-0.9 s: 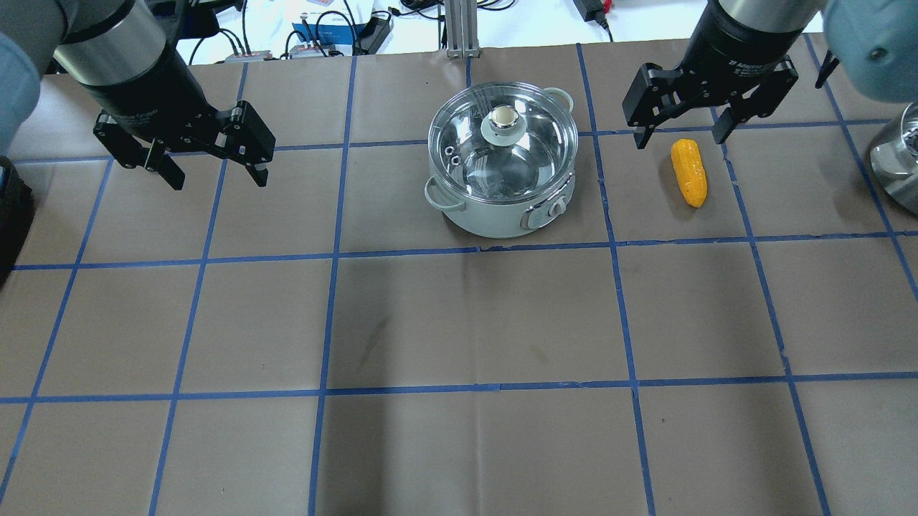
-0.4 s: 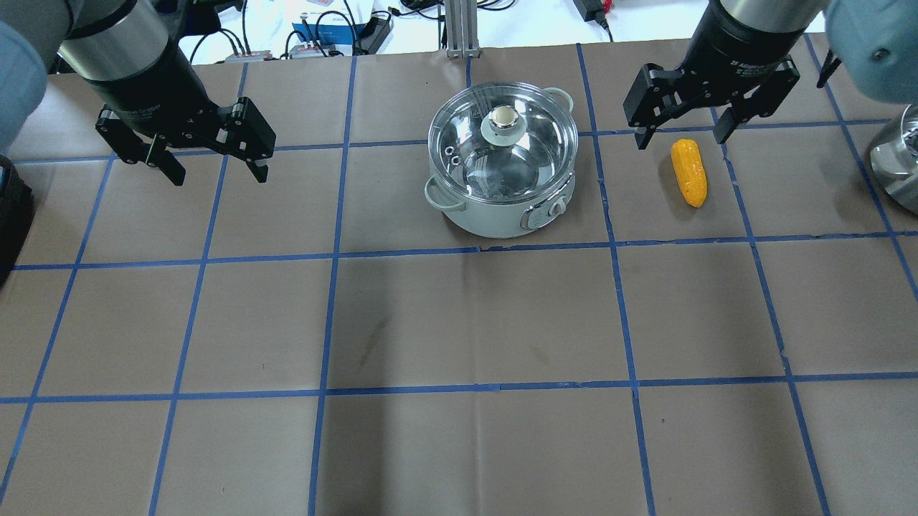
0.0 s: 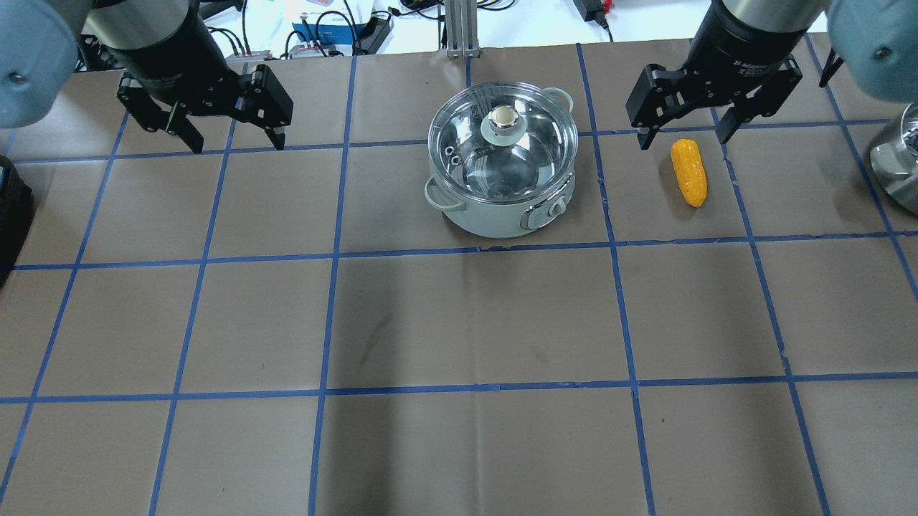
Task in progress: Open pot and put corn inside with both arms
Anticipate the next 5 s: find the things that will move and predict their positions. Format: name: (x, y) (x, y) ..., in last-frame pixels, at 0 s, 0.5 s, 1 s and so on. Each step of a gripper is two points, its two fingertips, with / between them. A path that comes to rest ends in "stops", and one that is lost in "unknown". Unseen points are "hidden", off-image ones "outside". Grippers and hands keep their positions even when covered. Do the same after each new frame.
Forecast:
glass pot lid: (503, 142) (503, 142) (503, 142) (503, 142) (503, 142) (503, 142) (503, 142) (503, 142) (498, 133) (453, 113) (367, 97)
yellow corn cob: (688, 172) (688, 172) (688, 172) (688, 172) (688, 172) (720, 159) (744, 153) (746, 156) (713, 153) (651, 135) (559, 123)
robot's left gripper: (210, 148)/(284, 145) (343, 118)/(409, 119) (431, 99)/(494, 95) (471, 101)/(530, 93) (493, 122)/(550, 114) (489, 121)/(545, 115) (480, 122)/(535, 118) (482, 123)/(525, 120) (484, 119)/(513, 116) (444, 86)/(475, 81) (339, 76)/(369, 71)
robot's right gripper: (645, 144)/(717, 138) (682, 143)/(747, 133) (688, 135)/(739, 126) (676, 166)/(717, 160) (679, 176)/(704, 172) (701, 165)/(720, 162) (736, 150)/(760, 148) (727, 160)/(751, 158) (695, 156)/(719, 153) (647, 130)/(670, 127) (539, 122)/(561, 120)

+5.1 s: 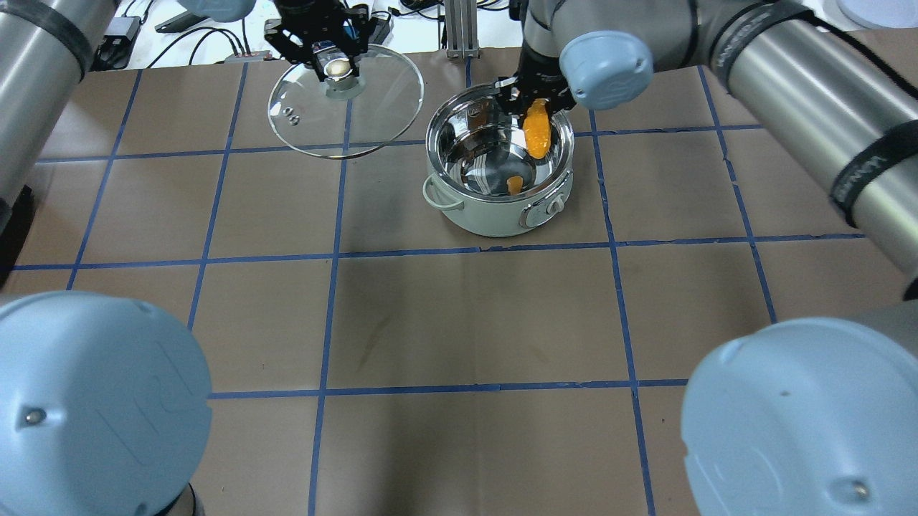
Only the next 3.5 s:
glass pot lid: (346, 102) (296, 147) (275, 173) (276, 184) stops
yellow corn cob: (536, 126) (503, 149) (489, 159) stops
robot's left gripper: (310, 85)/(339, 81) (263, 129)/(289, 126) (256, 163)/(280, 161) (255, 169)/(280, 167) (235, 161)/(283, 156) (219, 154)/(275, 148) (197, 149)/(264, 144) (225, 189)/(297, 184)
robot's right gripper: (512, 129)/(534, 127) (481, 153)/(502, 151) (478, 158)/(502, 156) (485, 117)/(544, 111) (599, 121)/(675, 115) (626, 159)/(705, 152) (624, 166)/(703, 160) (622, 166)/(701, 160)

